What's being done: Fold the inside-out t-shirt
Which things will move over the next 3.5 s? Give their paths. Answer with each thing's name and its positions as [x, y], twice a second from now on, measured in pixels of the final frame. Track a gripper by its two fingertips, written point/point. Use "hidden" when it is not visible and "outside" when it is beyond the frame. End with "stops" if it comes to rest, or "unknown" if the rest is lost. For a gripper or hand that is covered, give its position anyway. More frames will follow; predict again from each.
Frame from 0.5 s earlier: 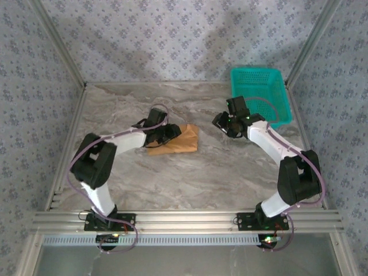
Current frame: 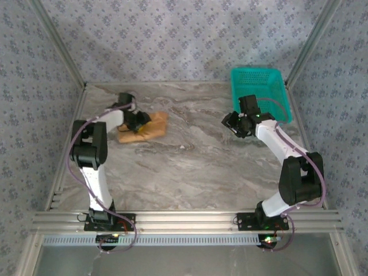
folded brown t-shirt: [143, 128] [134, 120] [126, 112] stops
robot's left gripper: [144, 127]/[150, 122] [127, 114]/[134, 111] [125, 102]/[142, 97] [122, 124]/[142, 124] [117, 130]/[138, 128] [106, 129]/[127, 126] [105, 134]/[125, 133] [101, 134]/[120, 131]
robot's right gripper: [225, 124]/[231, 129] [228, 123]/[234, 129] [229, 112]/[244, 118] [249, 124]/[271, 127] [252, 134]/[272, 138] [247, 133]/[267, 134] stops

